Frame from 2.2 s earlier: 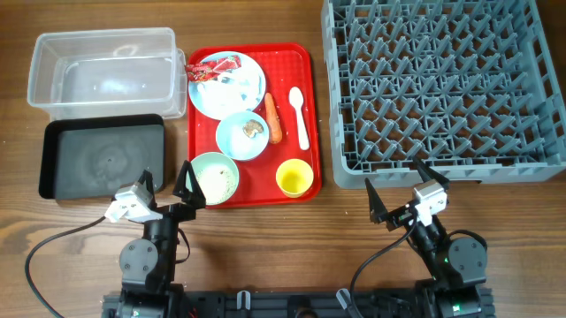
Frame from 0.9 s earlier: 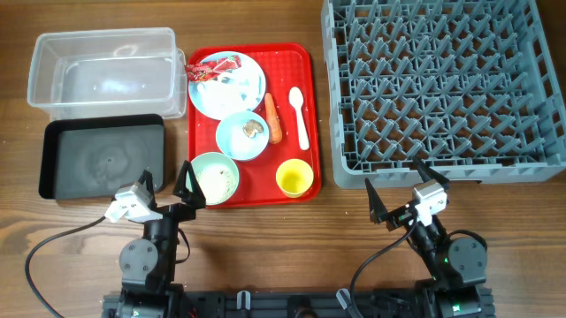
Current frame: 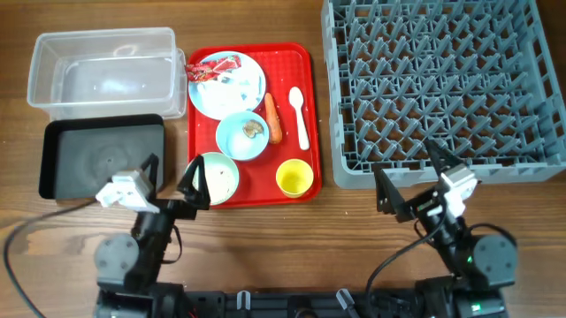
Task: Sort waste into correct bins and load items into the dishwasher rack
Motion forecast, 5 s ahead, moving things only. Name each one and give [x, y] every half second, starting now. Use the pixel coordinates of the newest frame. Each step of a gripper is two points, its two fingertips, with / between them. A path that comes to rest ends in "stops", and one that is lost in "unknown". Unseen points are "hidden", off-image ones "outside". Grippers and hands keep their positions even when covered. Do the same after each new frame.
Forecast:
crumpled white napkin: [228, 90] [228, 90] [232, 90] [216, 81] [179, 63] [142, 45] [122, 100] [115, 102] stops
red snack wrapper: [213, 68] [213, 68] hidden hidden hidden [218, 66] [218, 66] [218, 66] hidden hidden [225, 68]
robot's left gripper: [155, 154]/[198, 155] [155, 83]/[205, 72] [210, 86]/[243, 58] [222, 87]/[234, 73] [227, 99]/[227, 99] [131, 45]/[131, 45] [106, 106]/[130, 74] [152, 49]/[190, 30] [210, 86]/[238, 63] [215, 76]/[230, 61] [216, 72]/[216, 72]
robot's right gripper: [376, 163]/[424, 138] [363, 116]/[408, 95] [357, 130]/[398, 119] [357, 137]/[398, 127] [357, 137]/[398, 127] [357, 137]/[398, 127] [352, 132]/[392, 126] [352, 129]/[392, 123] [352, 132]/[392, 127] stops

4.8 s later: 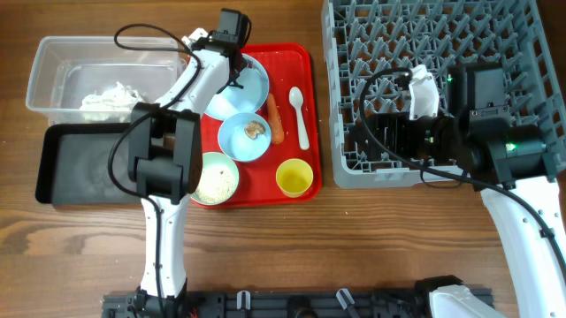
red snack wrapper: [225, 68] hidden hidden [212, 90] [151, 61] [96, 81] [74, 89] stops
robot's left gripper: [221, 74]/[221, 74] [210, 82]/[239, 60] [226, 80]/[243, 78] [235, 68]/[235, 68] [135, 48]/[143, 44] [131, 59]/[171, 36] [232, 120]/[272, 112] [254, 146]/[268, 143] [255, 148]/[268, 146] [257, 144]/[266, 144] [259, 151]/[268, 153]
robot's right gripper: [352, 132]/[392, 128] [352, 133]/[392, 128] [352, 134]/[392, 130] [352, 134]/[392, 130] [352, 132]/[392, 129] [352, 131]/[392, 128] [353, 128]/[393, 125] [353, 128]/[393, 124] [355, 122]/[397, 120] [385, 108]/[426, 114] [385, 108]/[425, 115]

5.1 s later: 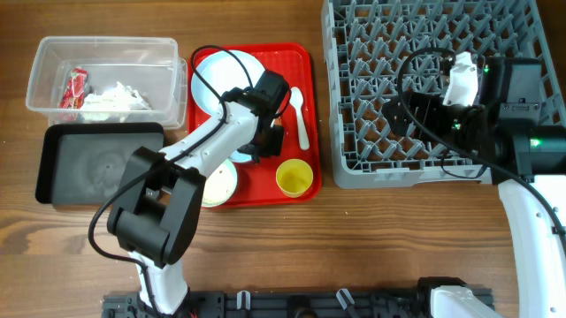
light blue bowl: [241, 138] [240, 138] [151, 154] [106, 152] [105, 142] [154, 112] [201, 104] [235, 133] hidden [243, 135] [245, 136]
brown food scrap: hidden hidden [144, 153] [100, 155] [98, 157] [111, 179] [120, 193] [120, 193] hidden [120, 193] [120, 193]
pale green bowl: [210, 180] [209, 182] [212, 176] [212, 176] [212, 176] [212, 176] [212, 177] [212, 178] [212, 178] [212, 173] [202, 160]
white rice: [214, 185] [213, 186] [216, 181] [216, 181] [216, 181] [216, 181] [216, 182] [216, 184] [216, 184] [215, 179] [204, 165]
robot's left gripper: [263, 150]/[265, 151] [266, 141]/[266, 141] [178, 134]/[178, 134] [115, 133]/[115, 133] [91, 126]/[91, 126] [87, 118]/[87, 118] [247, 104]/[247, 104] [252, 136]/[262, 136] [232, 167]/[263, 166] [243, 181]/[246, 182] [232, 154]/[232, 154]
robot's right gripper: [385, 108]/[425, 115] [385, 110]/[425, 117] [385, 111]/[426, 118] [385, 113]/[426, 120] [385, 115]/[426, 123] [384, 117]/[425, 125] [385, 115]/[426, 123] [385, 117]/[426, 125] stops

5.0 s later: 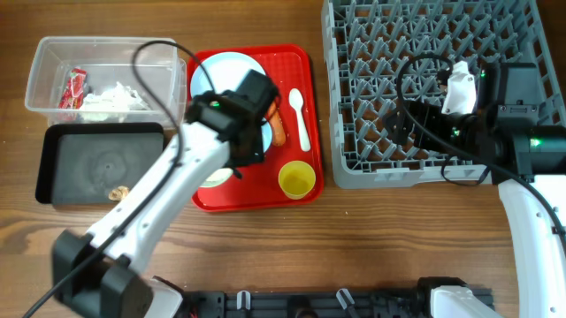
pale green bowl: [210, 162] [123, 139] [110, 129] [136, 135] [177, 146] [206, 165] [231, 181] stops
white rice: [213, 167] [123, 151] [118, 166] stops
yellow cup: [297, 179] [297, 179] [297, 179] [297, 179] [297, 179] [299, 179] [300, 179] [300, 179] [300, 179] [306, 147] [314, 104]
robot's left gripper: [238, 158]/[238, 158] [128, 125]/[128, 124] [90, 119]/[90, 119] [85, 114]/[85, 114] [182, 131]/[182, 131] [259, 175]/[259, 175] [251, 158]/[280, 159] [269, 104]/[301, 112] [255, 114]/[283, 116] [278, 168]/[299, 167] [309, 114]/[309, 114]
robot's right gripper: [385, 120]/[426, 128] [385, 122]/[426, 130] [385, 123]/[426, 131] [385, 123]/[426, 131] [385, 122]/[426, 130] [385, 125]/[426, 132] [385, 125]/[426, 132] [385, 122]/[426, 130] [384, 122]/[426, 129] [384, 124]/[426, 132] [369, 115]/[404, 117]

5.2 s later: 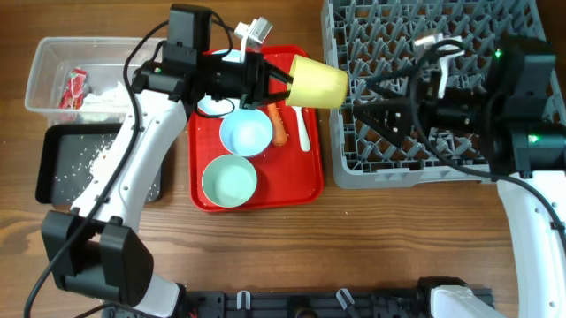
light blue bowl: [246, 133] [246, 133] [246, 133] [246, 133] [246, 133] [246, 133] [246, 133] [249, 134] [245, 139] [323, 72] [404, 4]
pale green bowl: [229, 181] [229, 181] [229, 181] [229, 181] [229, 181] [229, 181] [229, 181] [229, 181] [216, 182] stops
yellow cup: [317, 84] [353, 95] [389, 102] [408, 117] [398, 144] [394, 155] stops
robot's left gripper: [304, 89]/[304, 89] [323, 100]/[323, 100] [321, 99]/[324, 95] [252, 123]/[268, 118] [240, 126]/[260, 120] [229, 131]/[259, 128] [138, 137]/[171, 120] [137, 141]/[170, 124] [139, 141]/[171, 123] [137, 141]/[174, 122] [139, 139]/[179, 117]
robot's right gripper: [355, 111]/[368, 83] [338, 116]/[344, 90] [387, 80]/[394, 72] [395, 128]/[422, 136] [380, 128]/[421, 139] [329, 108]/[370, 110] [273, 133]/[298, 134] [259, 157]/[270, 159] [264, 141]/[264, 141] [336, 19]/[337, 19] outside

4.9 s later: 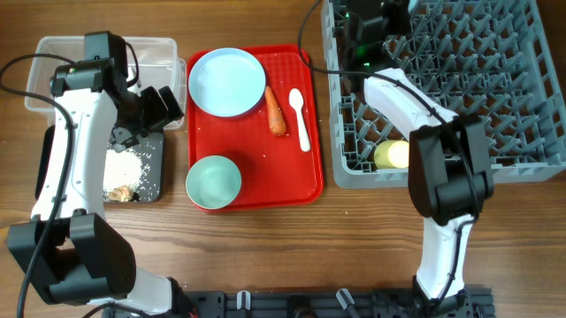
light blue bowl: [403, 4] [408, 7] [372, 31] [367, 36] stops
pale green bowl: [213, 182] [213, 182] [213, 182] [213, 182] [252, 145] [291, 108] [343, 86] [395, 64] [386, 82] [372, 97] [372, 97]
robot's left gripper: [139, 139]/[179, 117] [139, 136]/[179, 114] [139, 136]/[179, 114] [140, 136]/[179, 114] [108, 150]/[141, 117] stops
robot's right gripper: outside outside [338, 16]/[375, 6] [266, 100]/[306, 95] [237, 177]/[255, 176] [327, 103]/[327, 103] [422, 48]/[423, 47] [424, 53]/[425, 53] [336, 73]/[365, 53] [229, 125]/[267, 109] [224, 103]/[256, 104]

